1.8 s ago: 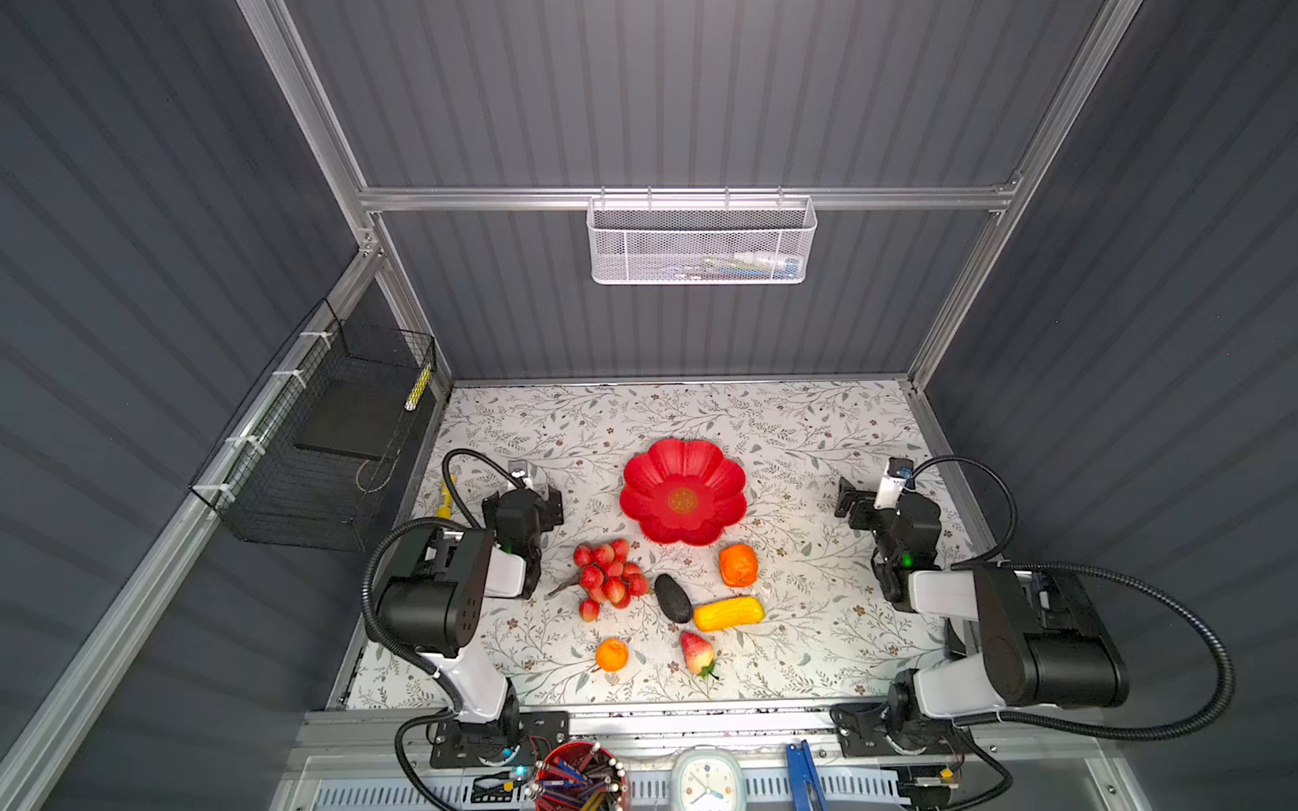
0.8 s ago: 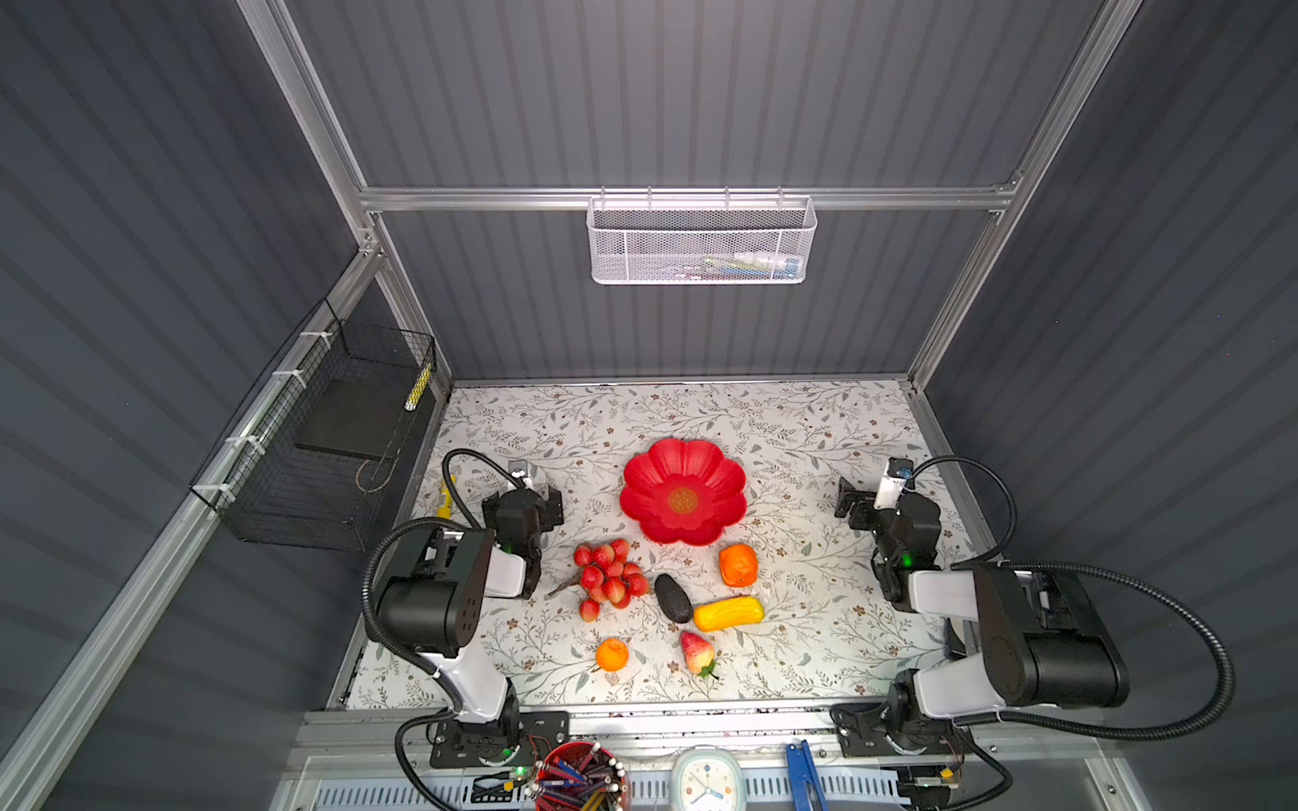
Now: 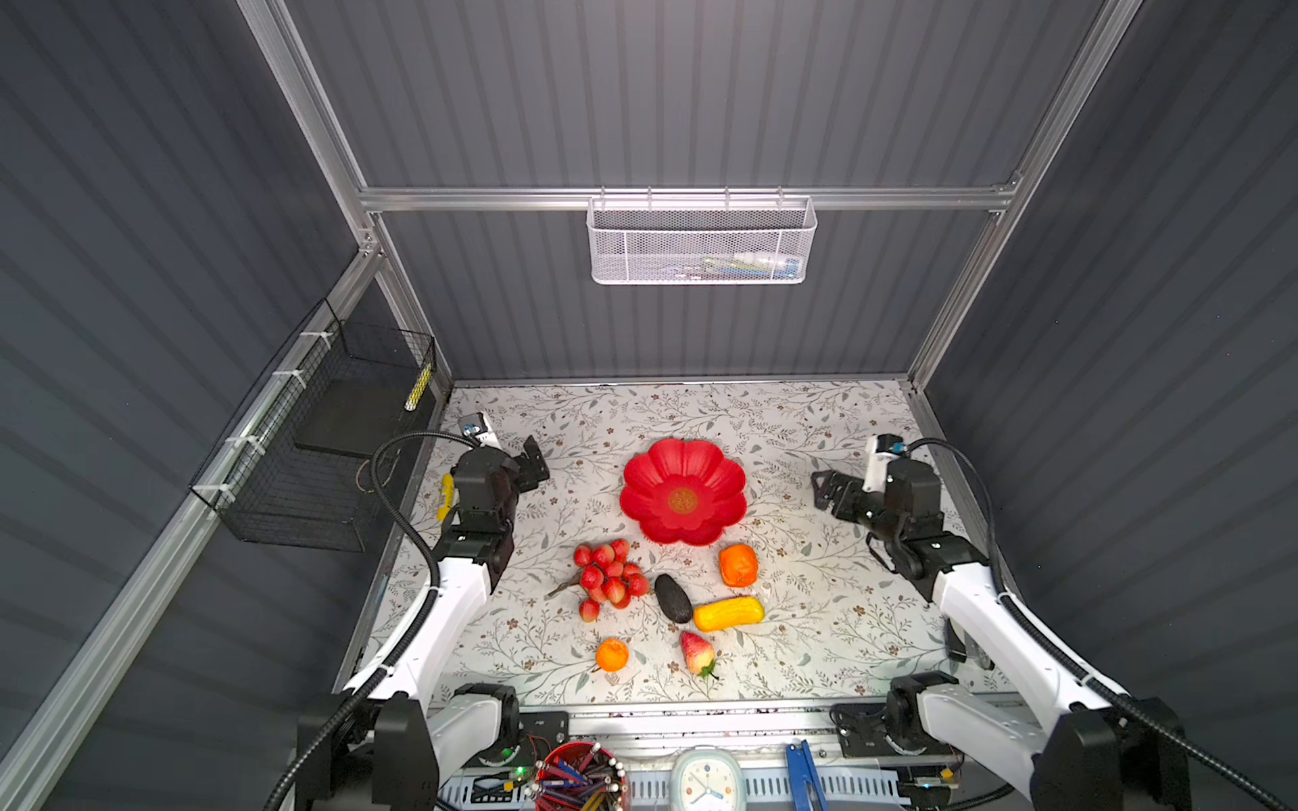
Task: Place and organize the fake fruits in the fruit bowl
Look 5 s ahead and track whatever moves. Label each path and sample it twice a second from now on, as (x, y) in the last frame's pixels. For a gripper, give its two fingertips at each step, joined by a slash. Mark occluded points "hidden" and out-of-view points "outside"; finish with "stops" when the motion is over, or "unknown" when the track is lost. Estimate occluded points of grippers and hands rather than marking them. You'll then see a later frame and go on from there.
large orange: (738, 564) (738, 566) (740, 568) hidden hidden hidden (700, 479) stops
robot's left gripper: (480, 454)/(530, 439) (493, 469)/(542, 456) (485, 474)/(537, 460) (489, 483)/(540, 469) (521, 495)/(564, 485) (550, 525)/(586, 515) (575, 558)/(611, 554) (588, 597)/(625, 600) (602, 636)/(640, 647) (592, 649)/(630, 661) (611, 642)/(634, 648)
robot's right gripper: (814, 473)/(855, 481) (728, 546)/(769, 542) (720, 561)/(757, 556) (737, 552)/(766, 547) (698, 476)/(726, 470) (683, 480)/(708, 473) (687, 448)/(728, 440) (736, 422)/(782, 421) (754, 429)/(799, 431) (764, 427)/(809, 431) (769, 429)/(814, 433)

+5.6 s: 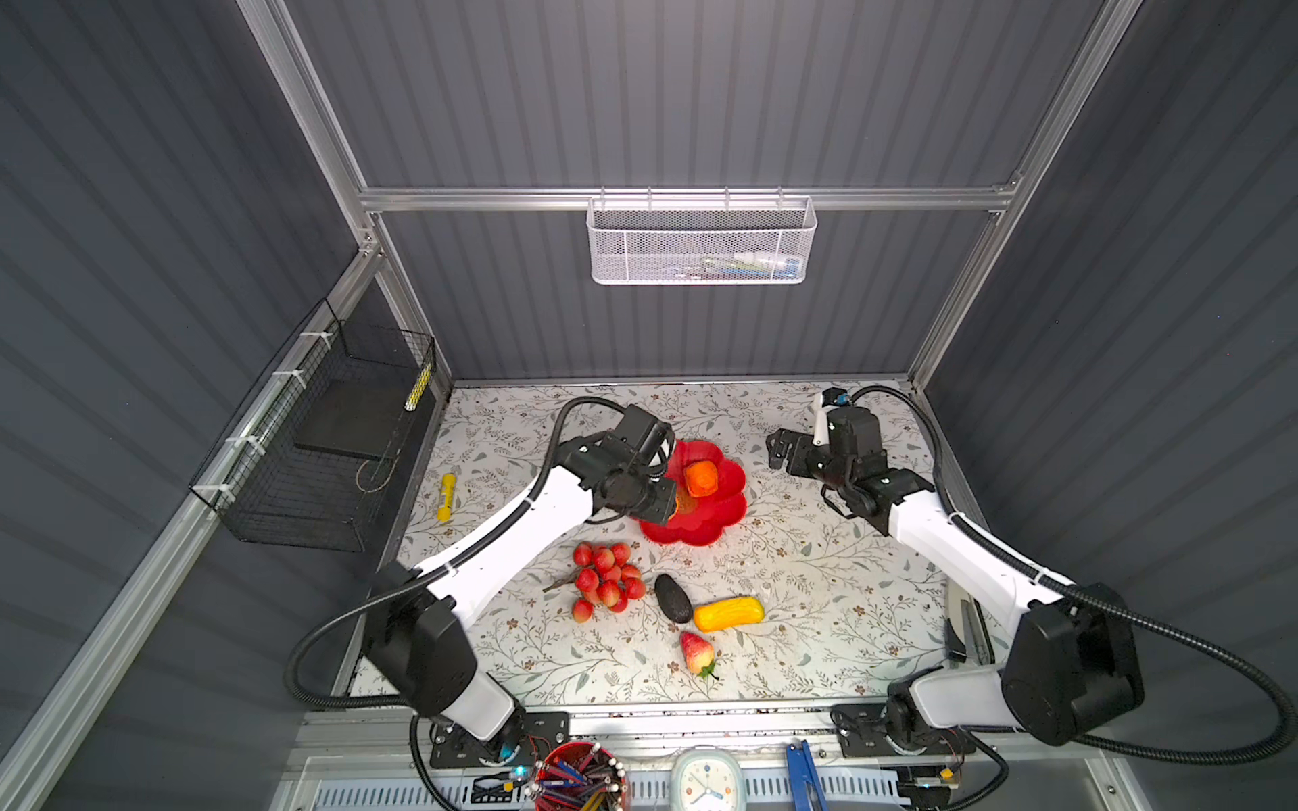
long yellow fruit: (728, 612) (728, 612) (728, 612) (728, 612) (720, 606) (724, 603) (726, 537) (692, 466) (667, 482) (663, 493) (663, 493)
robot's left gripper: (653, 503)/(674, 509) (669, 489)/(687, 495) (654, 477)/(695, 488) (613, 432)/(666, 439) (564, 442)/(623, 443) (542, 453)/(602, 452) (541, 467)/(600, 465) (544, 488)/(601, 482) (554, 496)/(609, 491) (601, 517)/(646, 516) (645, 562)/(689, 567)
robot's right gripper: (768, 437)/(812, 442) (756, 500)/(800, 502) (735, 573)/(779, 568) (721, 607)/(764, 614) (699, 588)/(740, 595) (707, 579)/(729, 582) (726, 534)/(741, 534) (677, 446)/(692, 443) (643, 455)/(660, 454) (666, 412)/(702, 414) (750, 416)/(794, 422)

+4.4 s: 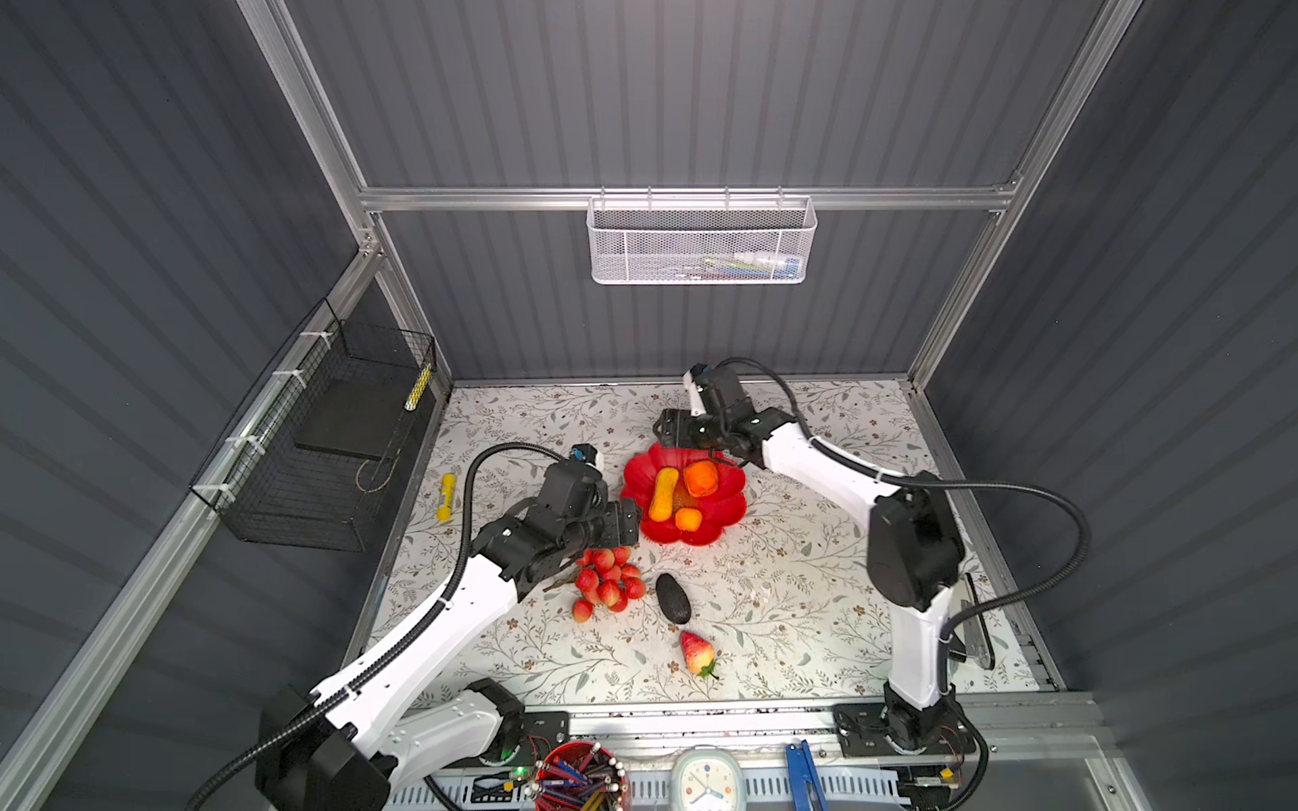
dark avocado: (673, 598) (673, 598) (673, 600) (688, 579) (707, 530) (717, 495) stops
red and yellow strawberry: (698, 653) (698, 653) (698, 653) (698, 653) (698, 653) (698, 653) (698, 653) (698, 653) (700, 653) (707, 652) (711, 574)
robot's left gripper: (594, 514)/(640, 513) (644, 558)/(688, 562) (658, 588)/(698, 593) (677, 591)/(697, 593) (722, 483)/(742, 489) (707, 484)/(725, 490) (703, 471)/(737, 482) (620, 424)/(677, 429) (503, 488)/(562, 469) (482, 513)/(541, 490) (489, 532)/(547, 510)
robot's right gripper: (654, 426)/(688, 427) (744, 409)/(787, 414) (763, 426)/(806, 432) (771, 432)/(813, 441) (781, 429)/(823, 439) (787, 444)/(829, 454) (778, 471)/(818, 479) (708, 582)/(746, 566) (684, 636)/(714, 612) (686, 654)/(702, 641) (693, 575)/(708, 566)

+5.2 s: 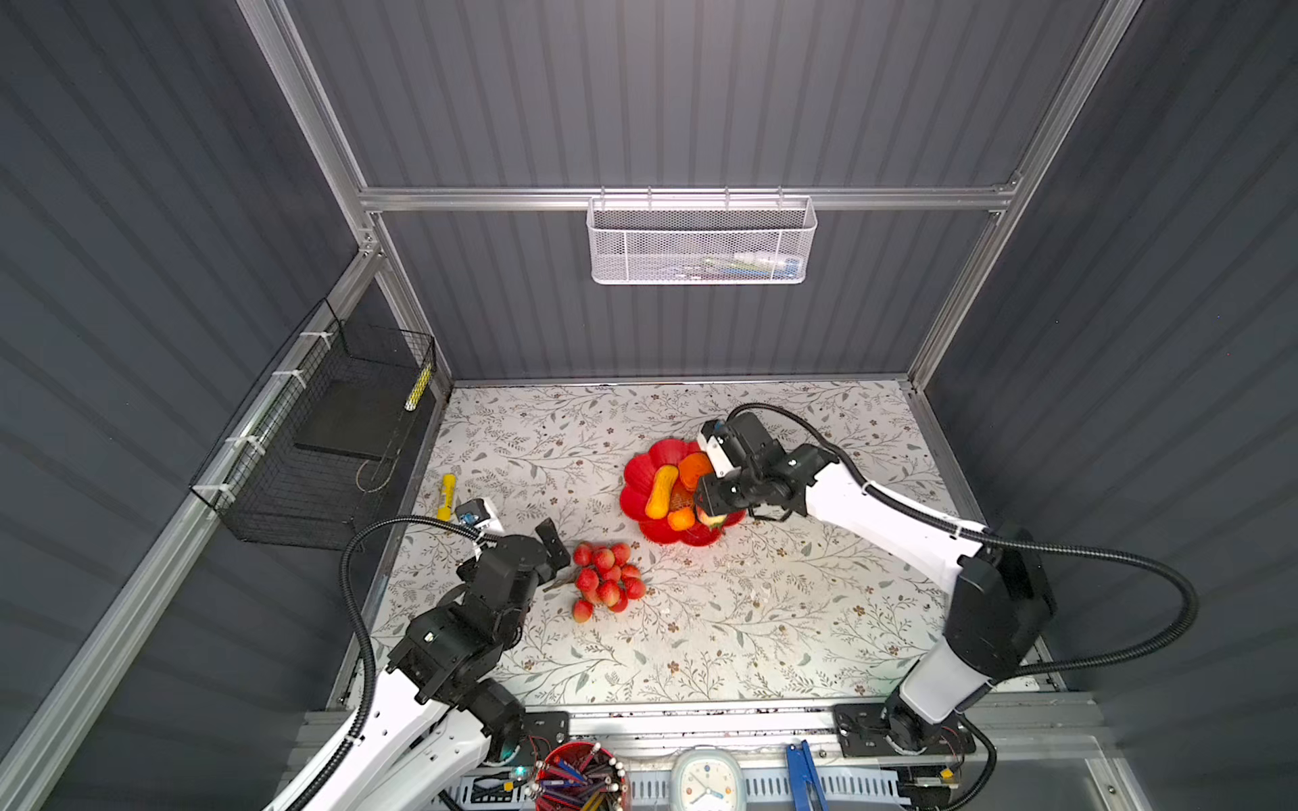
red and yellow strawberry: (710, 507) (706, 483) (691, 491) (686, 491) (685, 491) (685, 491) (685, 491) (685, 491) (685, 491) (685, 491) hidden
bunch of red lychees: (602, 578) (602, 578) (602, 578) (602, 578) (604, 581) (604, 582) (607, 580) (617, 573) (621, 562) (640, 521) (685, 495)
robot's left gripper: (498, 548)/(552, 523) (529, 575)/(574, 550) (538, 579)/(578, 551) (547, 584)/(577, 558) (537, 590)/(566, 559) (536, 613)/(564, 579) (559, 604)/(574, 582) (571, 574)/(574, 569) (580, 551)/(582, 549) (601, 498)/(603, 496) (662, 452)/(664, 451)
robot's right gripper: (693, 497)/(709, 493) (692, 473)/(708, 469) (684, 477)/(710, 470) (692, 443)/(734, 430) (699, 457)/(743, 443) (702, 454)/(746, 440) (706, 453)/(750, 439) (708, 452)/(752, 439) (710, 451)/(754, 438) (718, 449)/(763, 436) (758, 446)/(804, 442)

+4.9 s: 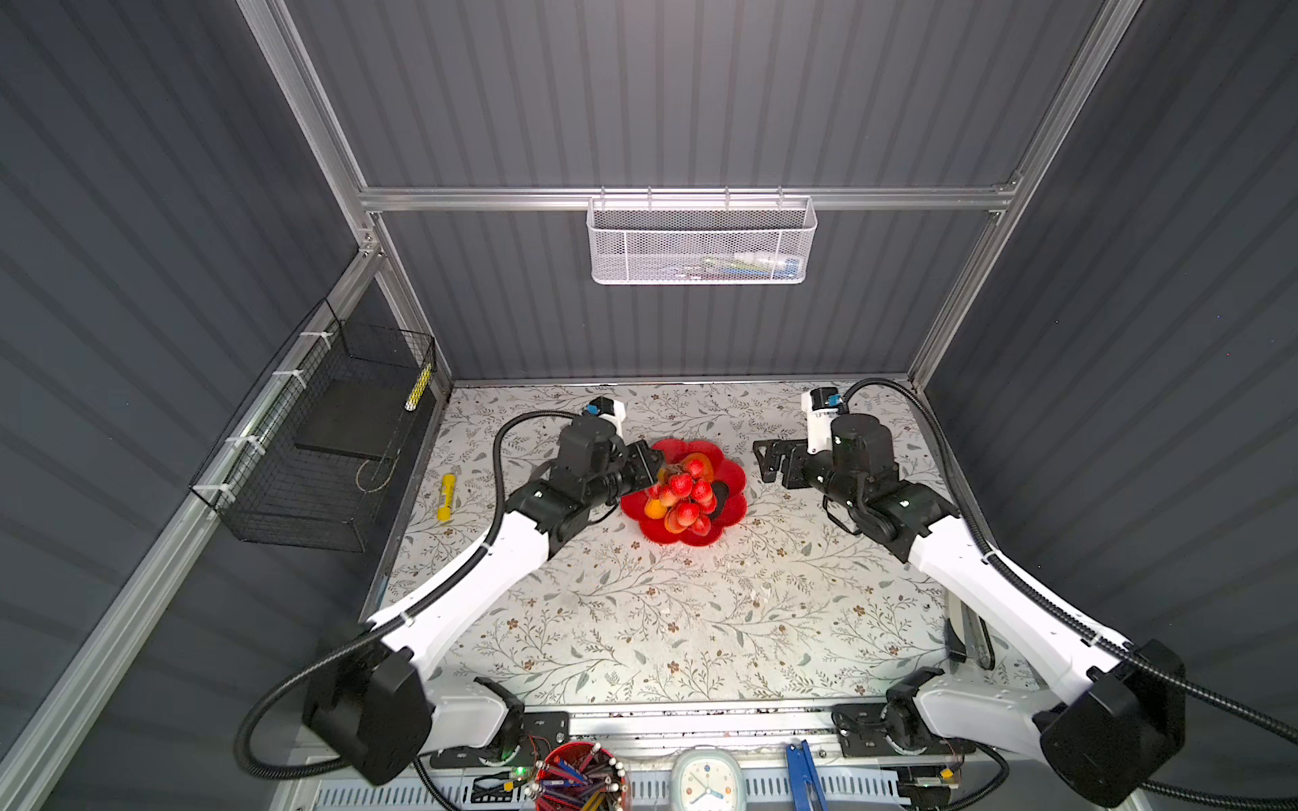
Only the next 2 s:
robot's left gripper: (658, 455)/(661, 454) (676, 457)/(680, 456) (631, 426)/(673, 421) (493, 476)/(547, 470) (484, 509)/(534, 501)
robot's right gripper: (754, 445)/(800, 440) (768, 451)/(814, 449) (792, 446)/(839, 449) (861, 478)/(911, 490) (854, 474)/(904, 481)

